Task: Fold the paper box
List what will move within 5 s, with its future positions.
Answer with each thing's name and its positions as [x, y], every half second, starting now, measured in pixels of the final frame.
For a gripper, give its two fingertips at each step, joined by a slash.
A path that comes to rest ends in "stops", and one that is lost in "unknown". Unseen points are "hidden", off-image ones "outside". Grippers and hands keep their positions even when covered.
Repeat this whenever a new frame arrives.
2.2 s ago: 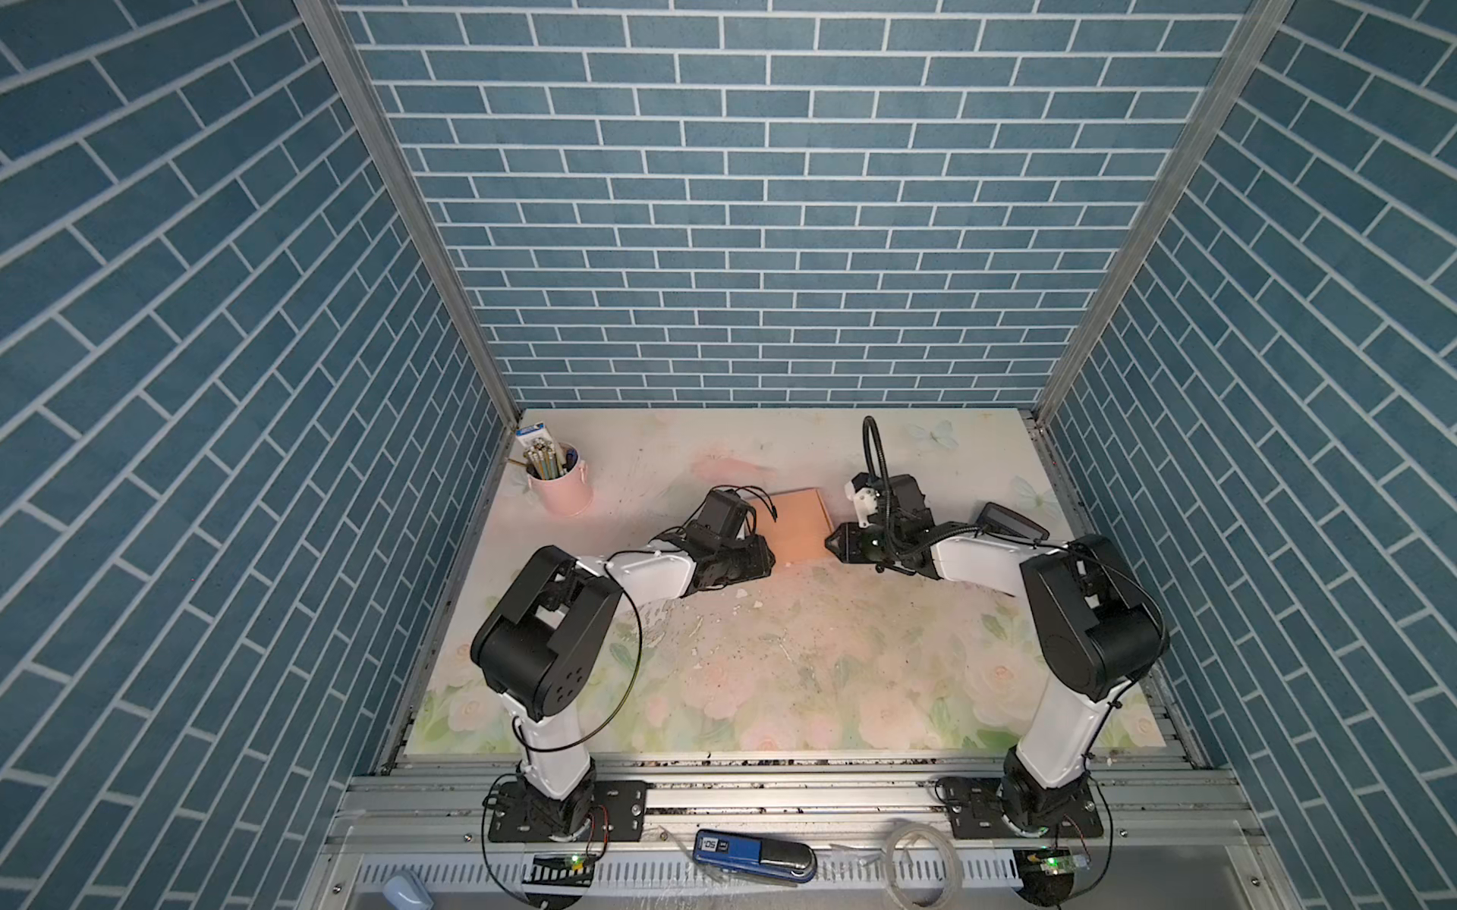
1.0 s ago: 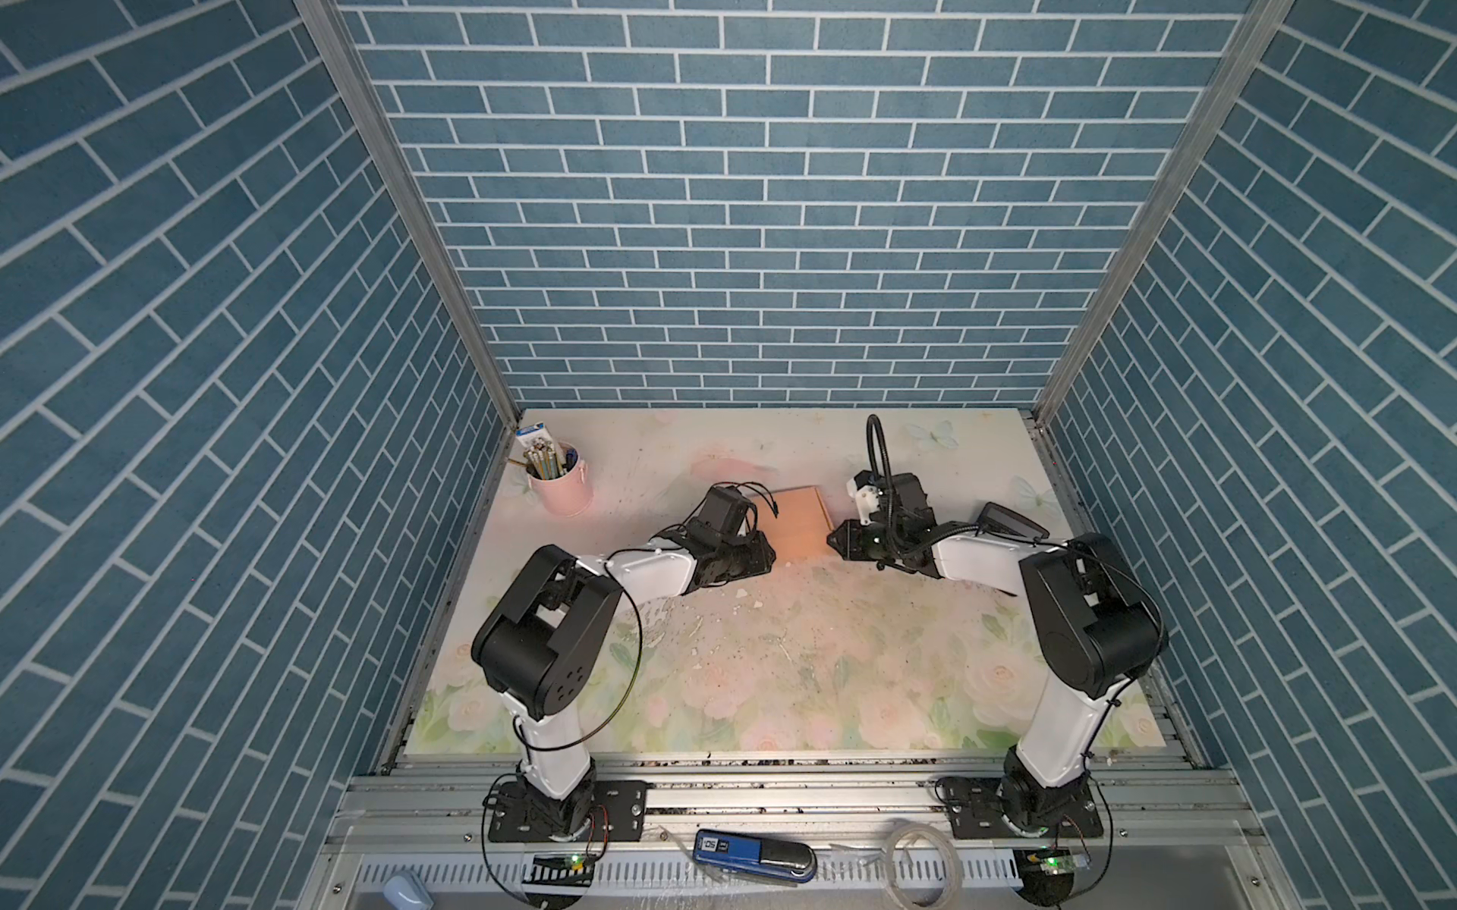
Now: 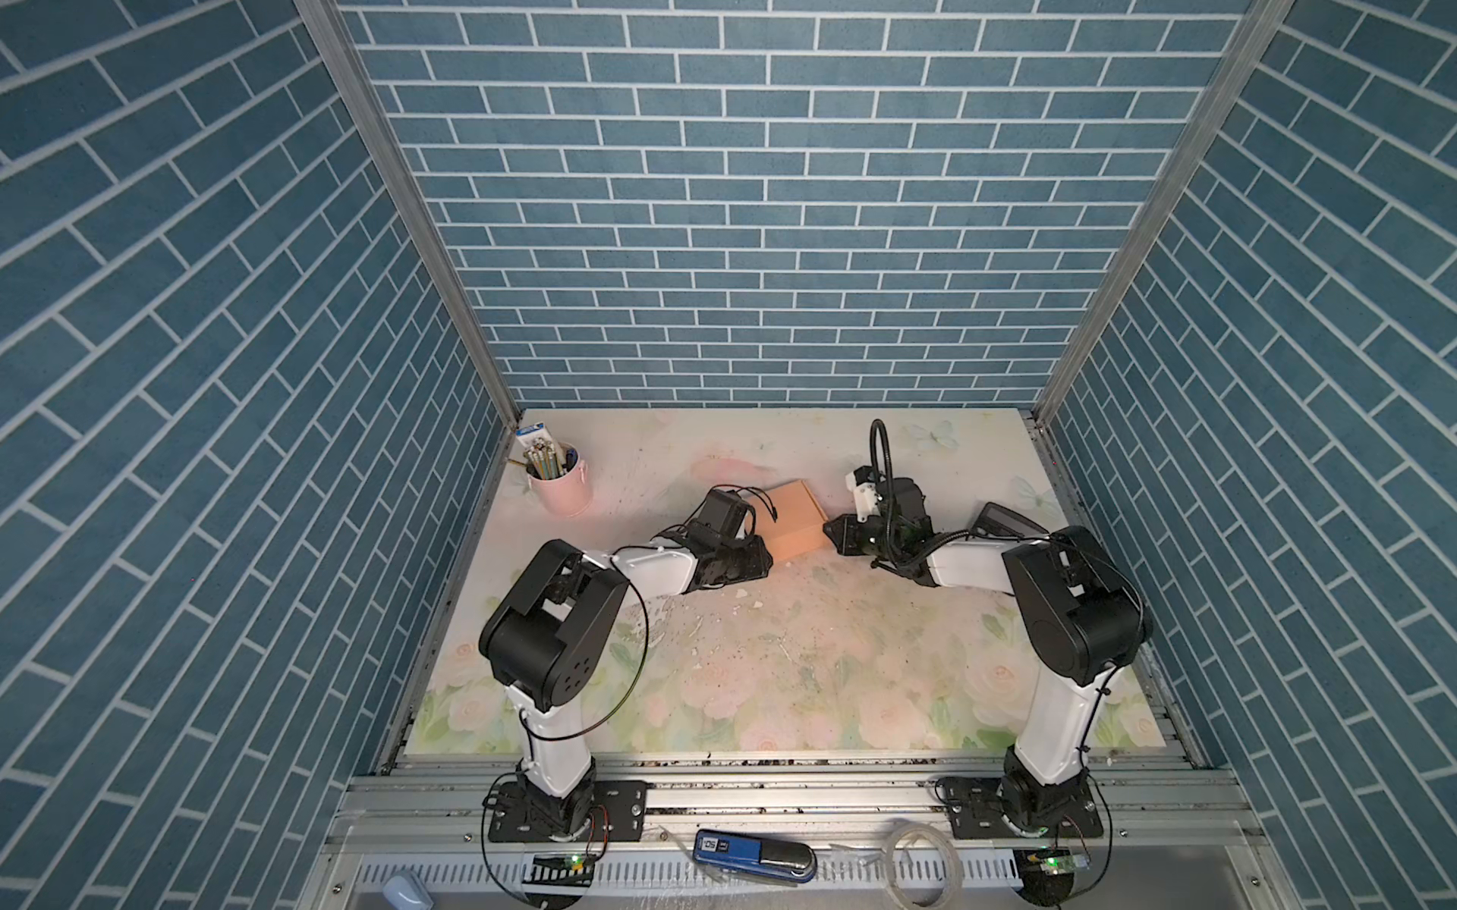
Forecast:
robot's left gripper: [753, 565]/[771, 561] [750, 563]/[768, 559] [749, 561]/[766, 558] [749, 560]/[767, 557] [749, 558]/[767, 554] [729, 527]/[752, 526] [728, 483]/[750, 483] [733, 487]/[752, 485] [745, 496]/[763, 494] [750, 513]/[768, 511] [757, 524]/[774, 523]

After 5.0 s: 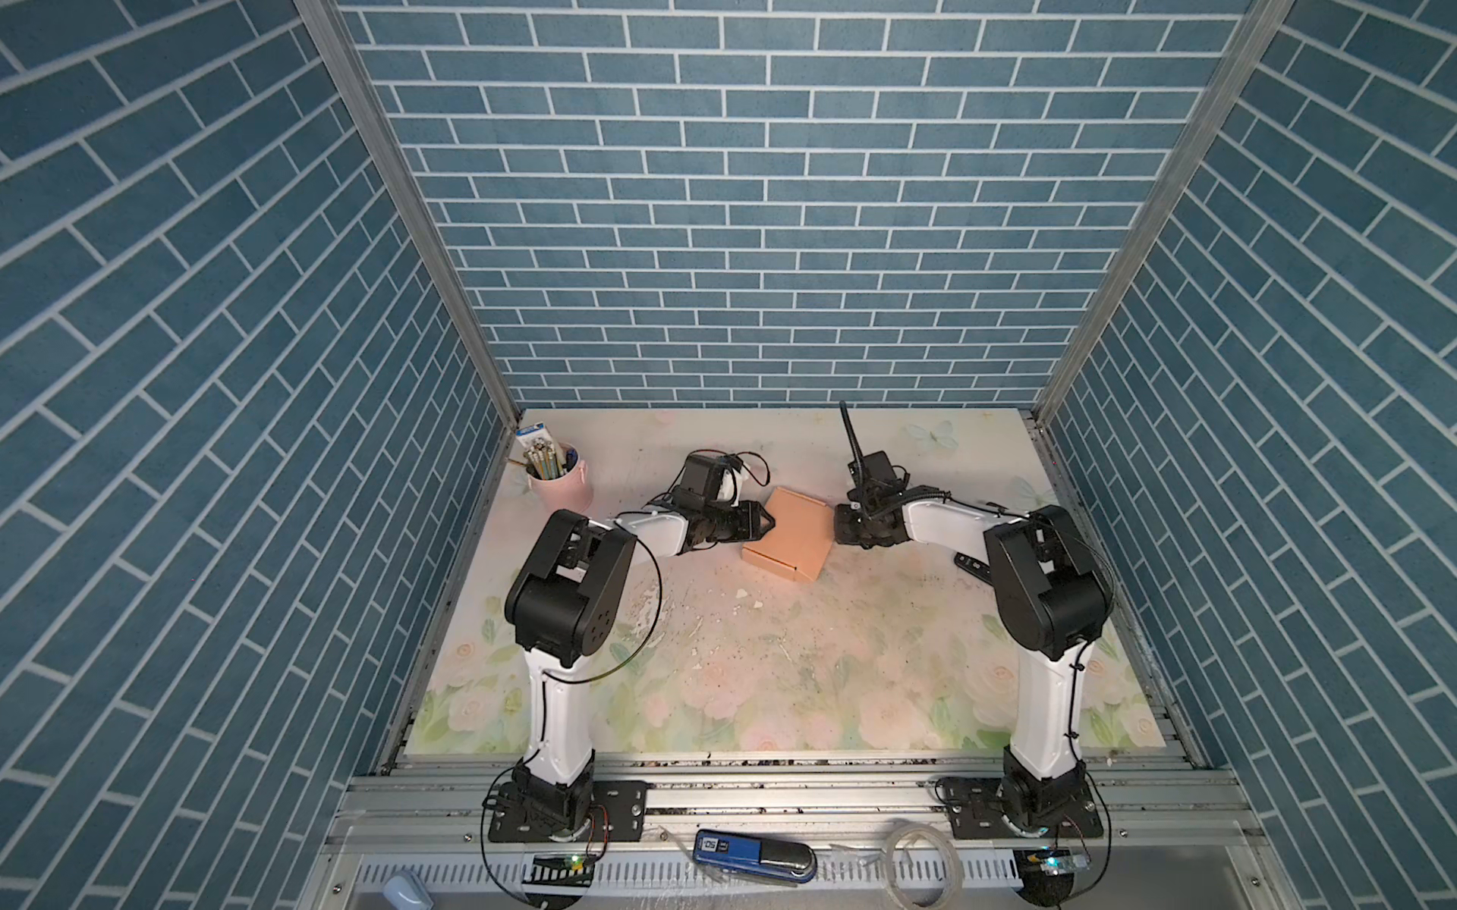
robot's left gripper: [757, 524]/[774, 523] [764, 527]/[782, 526] [765, 529]/[783, 528] [766, 530]/[783, 528] [758, 524]/[777, 522] [731, 540]/[749, 538] [744, 570]/[763, 569] [748, 569]/[767, 569] [721, 553]/[741, 551] [730, 526]/[750, 524] [739, 525]/[759, 522]
robot's right gripper: [840, 532]/[846, 532] [836, 524]/[842, 524] [825, 518]/[832, 517] [820, 517]/[829, 516] [835, 524]/[851, 524] [844, 543]/[860, 544] [822, 553]/[835, 553] [821, 552]/[835, 553] [850, 539]/[863, 541] [829, 502]/[842, 504] [809, 500]/[823, 501]

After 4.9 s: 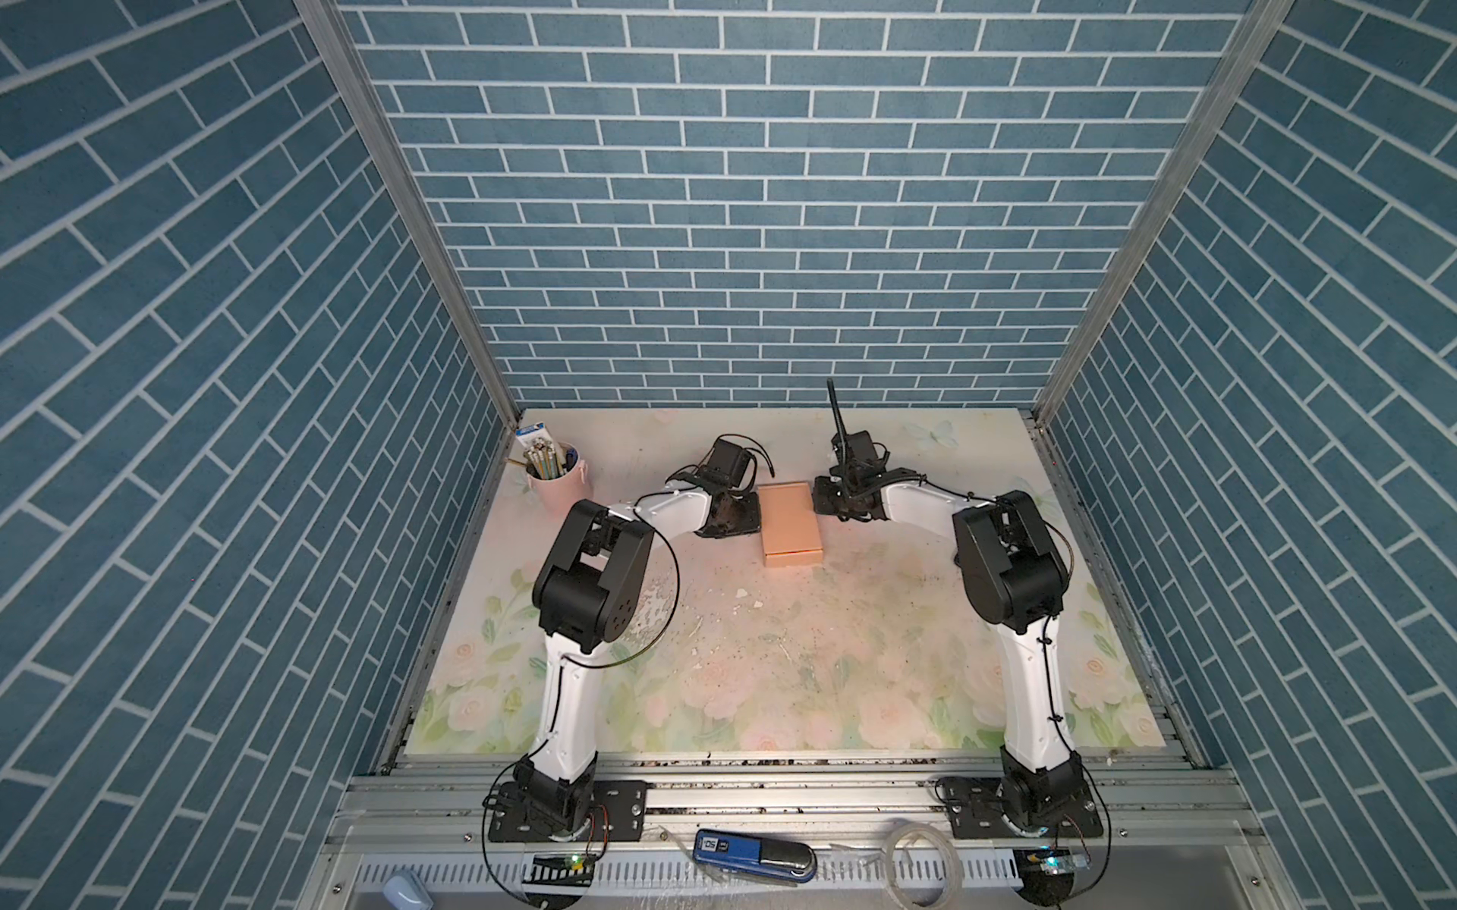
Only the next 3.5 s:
robot's left gripper: [739, 525]/[759, 522] [739, 522]/[759, 518] [705, 500]/[743, 497] [602, 508]/[664, 506] [550, 563]/[608, 556] [554, 540]/[609, 534] [566, 533]/[621, 531] [566, 535]/[621, 533]
robot's right gripper: [810, 500]/[823, 501] [809, 499]/[824, 501] [838, 494]/[864, 495] [912, 485]/[959, 484] [971, 518]/[1021, 524] [996, 522]/[1044, 533] [978, 545]/[1028, 554] [978, 530]/[1033, 541]

